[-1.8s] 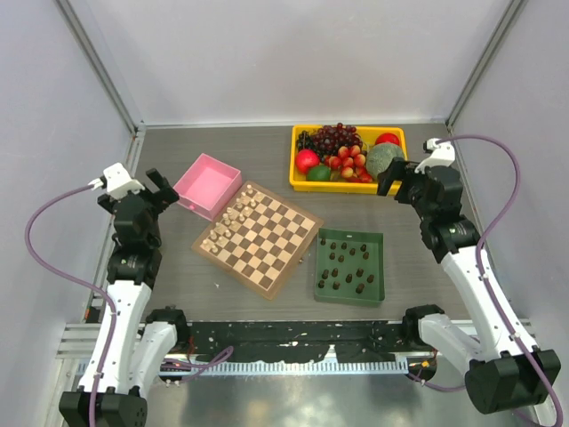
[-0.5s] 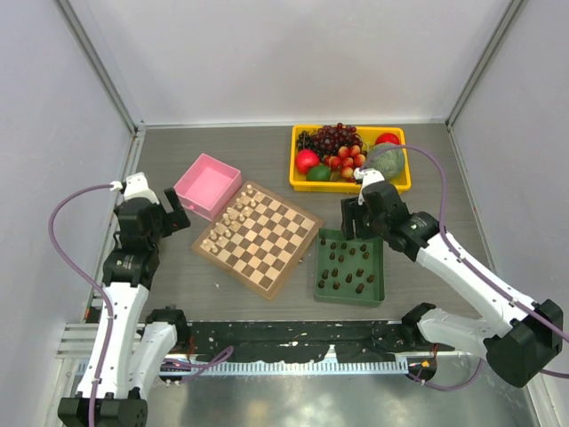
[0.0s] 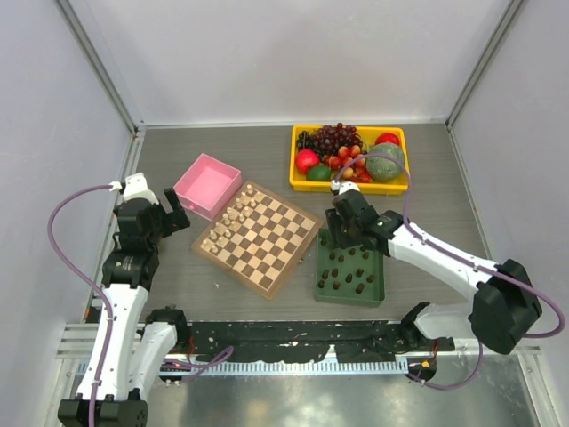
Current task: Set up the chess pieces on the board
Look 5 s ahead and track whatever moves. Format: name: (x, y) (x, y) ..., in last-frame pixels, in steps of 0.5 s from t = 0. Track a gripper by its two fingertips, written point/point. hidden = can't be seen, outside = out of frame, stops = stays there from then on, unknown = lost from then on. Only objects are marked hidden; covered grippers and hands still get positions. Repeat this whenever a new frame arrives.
robot's right gripper: (332, 240)/(345, 237) (324, 241)/(333, 239) (319, 237)/(327, 235) (321, 239)/(328, 237) (320, 239)/(327, 237) (320, 241)/(327, 239) (322, 240)/(327, 239) (322, 237)/(328, 236) (323, 235)/(326, 234) (324, 235)/(327, 234) (327, 227)/(330, 226)

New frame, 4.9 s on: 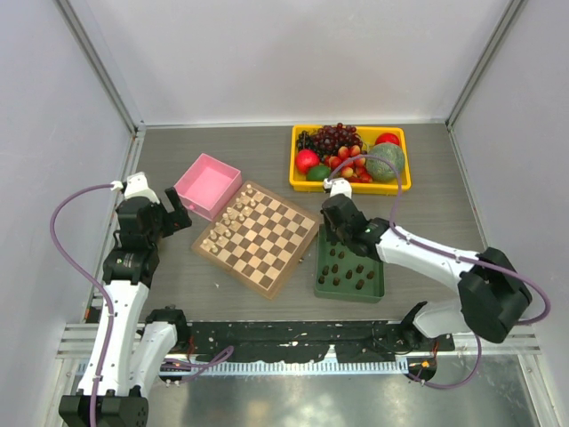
robot's right gripper: (327, 228)/(330, 227) (322, 216)/(325, 215) (302, 216)/(305, 216) (297, 215)/(300, 215) (297, 216)/(300, 215) (295, 215)/(299, 214) (295, 215)/(300, 214) (299, 211)/(308, 208) (328, 227)/(335, 225) (331, 239)/(338, 238) (332, 239)/(337, 238)

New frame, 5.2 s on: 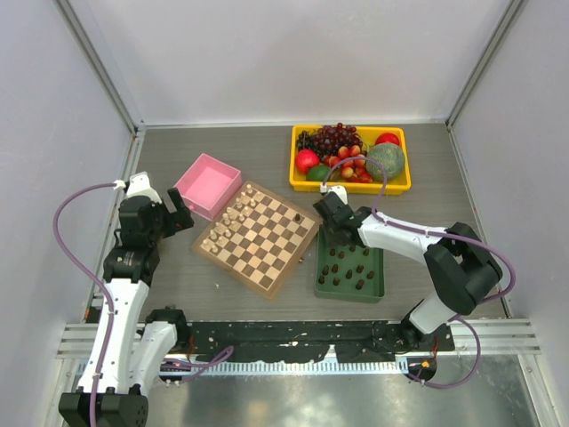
robot's right gripper: (332, 239)/(337, 238) (332, 240)/(336, 239) (332, 228)/(335, 228) (300, 224)/(303, 223) (291, 223)/(294, 222) (290, 223)/(293, 222) (290, 223)/(296, 221) (289, 225)/(294, 223) (293, 217)/(306, 213) (337, 238)/(347, 237) (340, 240)/(348, 239)

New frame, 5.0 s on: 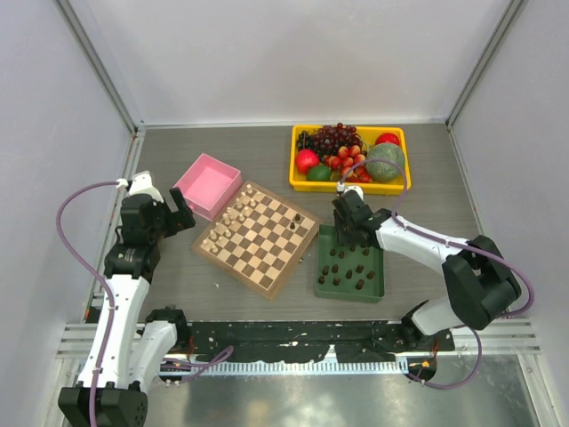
robot's right gripper: (340, 240)/(348, 239) (341, 242)/(347, 241) (343, 237)/(346, 237) (315, 221)/(318, 220) (288, 236)/(292, 235) (284, 233)/(287, 232) (287, 234)/(290, 232) (285, 233)/(290, 231) (283, 235)/(293, 231) (308, 227)/(322, 223) (345, 234)/(356, 233)

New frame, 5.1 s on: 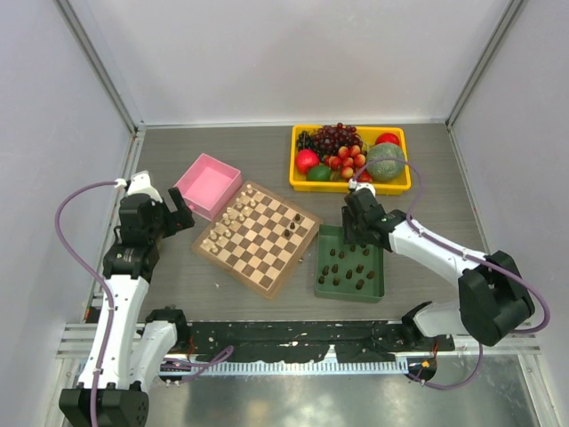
dark chess pawn: (352, 248) hidden hidden hidden hidden hidden hidden hidden hidden hidden (282, 241)
robot's right gripper: (345, 238)/(356, 237) (349, 247)/(358, 246) (350, 248)/(357, 248) (352, 247)/(356, 247) (354, 237)/(357, 237) (301, 234)/(305, 233) (281, 243)/(284, 241) (282, 242)/(285, 240) (281, 241)/(284, 239) (278, 242)/(285, 239) (306, 221)/(316, 218)

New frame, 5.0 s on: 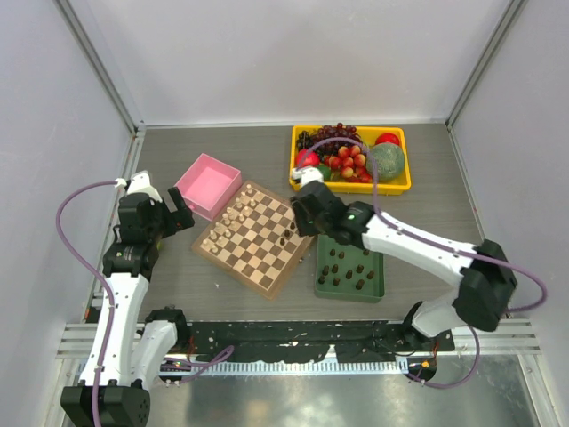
robot's right gripper: (298, 223)/(308, 220) (353, 238)/(364, 237) (360, 244)/(368, 243) (361, 242)/(370, 241) (361, 240)/(368, 240) (361, 240)/(367, 240) (363, 242)/(367, 242) (349, 229)/(353, 229) (280, 239)/(284, 238) (274, 249)/(277, 247) (273, 248)/(277, 246)

